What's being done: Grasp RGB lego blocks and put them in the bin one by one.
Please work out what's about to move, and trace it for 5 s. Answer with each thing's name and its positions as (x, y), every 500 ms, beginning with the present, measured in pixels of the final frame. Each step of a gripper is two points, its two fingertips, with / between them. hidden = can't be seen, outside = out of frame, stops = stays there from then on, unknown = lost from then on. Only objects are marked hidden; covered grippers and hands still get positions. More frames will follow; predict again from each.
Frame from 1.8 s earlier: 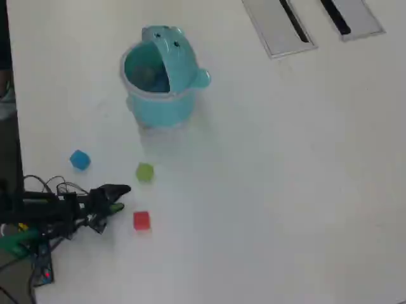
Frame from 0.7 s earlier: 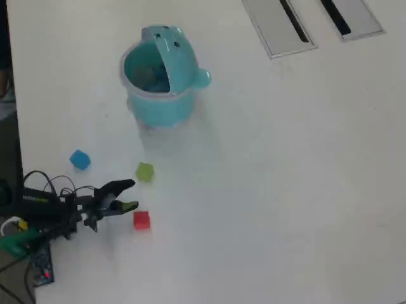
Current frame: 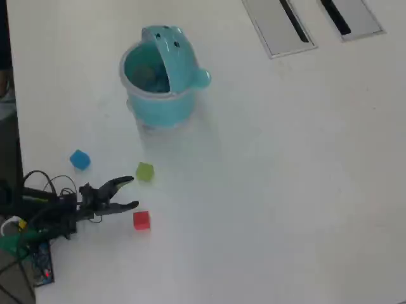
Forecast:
red block: (141, 220) (141, 220) (141, 220) (141, 220) (141, 212) (140, 199) (139, 185) (125, 146) (116, 110) (125, 86) (142, 72)
gripper: (135, 181)/(137, 197) (136, 194)/(137, 209) (135, 202)/(135, 216) (138, 203)/(138, 217) (144, 211)/(143, 225) (146, 212)/(146, 221) (140, 177)/(143, 186) (131, 143)/(137, 152) (109, 99)/(118, 104) (121, 83)/(130, 87) (136, 59)/(144, 62)

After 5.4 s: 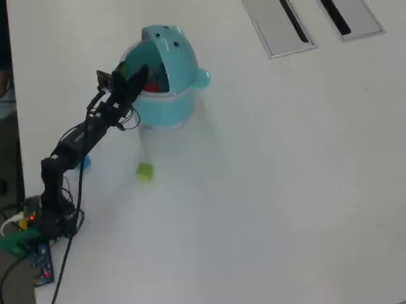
red block: (152, 87) (164, 90) stops
green block: (145, 172) (145, 172) (145, 172) (145, 172) (145, 172) (145, 172) (145, 172) (145, 172) (145, 172) (149, 172) (144, 160)
gripper: (129, 59)/(142, 62) (122, 73)/(135, 78) (121, 108)/(133, 114) (126, 135)/(136, 144) (131, 151)/(140, 161) (129, 159)/(138, 169) (135, 162)/(145, 169) (138, 164)/(149, 170) (141, 169)/(152, 176) (147, 169)/(153, 174) (143, 154)/(149, 160)

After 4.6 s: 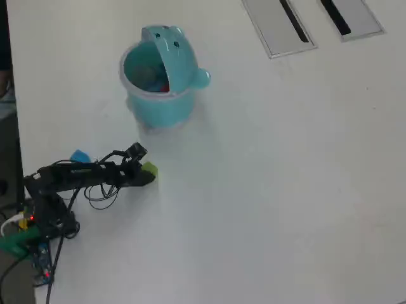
green block: (148, 171) (143, 157) (131, 114) (117, 78) (122, 66) (131, 62) (139, 67) hidden hidden hidden hidden
gripper: (146, 167)/(153, 172) (142, 150)/(148, 157) (131, 110)/(138, 118) (109, 68)/(119, 76) (116, 54)/(126, 60) (126, 55)/(136, 61) (135, 60)/(144, 64) (133, 67)/(143, 70) (115, 87)/(125, 91) (101, 109)/(110, 112) (91, 123)/(103, 127)

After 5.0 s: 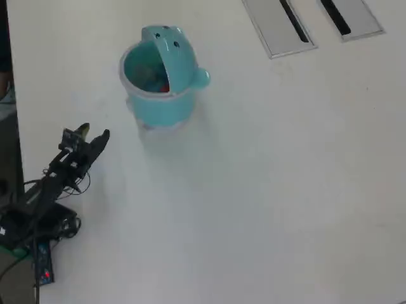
blue block: hidden hidden (80, 160) (80, 160) (80, 160) (80, 160) (79, 158) (79, 155) (81, 144) (86, 112) (91, 80)
gripper: (91, 123)/(103, 127) (71, 139)/(84, 140) (68, 145)/(81, 145) (71, 152)/(84, 151) (71, 161)/(85, 161) (71, 162)/(85, 161) (70, 156)/(84, 155) (75, 153)/(84, 153) (76, 143)/(85, 144) (73, 112)/(83, 115) (84, 73)/(95, 77)

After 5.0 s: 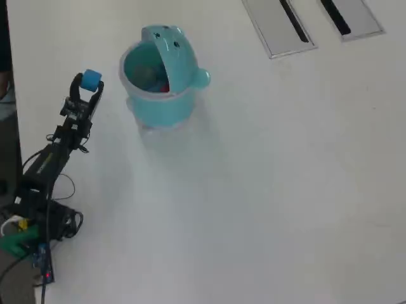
blue block: (91, 80) (105, 69) (119, 57) (131, 56) (141, 73) (151, 90) stops
gripper: (84, 73)/(95, 77) (93, 42)/(105, 47) (114, 34)/(125, 39) (126, 53)/(135, 57) (123, 55)/(134, 58) (114, 61)/(126, 65) (102, 67)/(113, 71) (93, 81)/(106, 87) (92, 95)/(106, 103) (109, 123)/(121, 134) (111, 141)/(122, 152)

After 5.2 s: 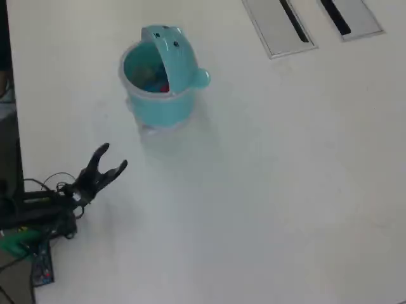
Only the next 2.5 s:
gripper: (111, 143)/(122, 154) (113, 154)/(123, 165) (118, 163)/(128, 176) (133, 176)/(135, 187) (135, 185)/(131, 197) (133, 195)/(125, 205)

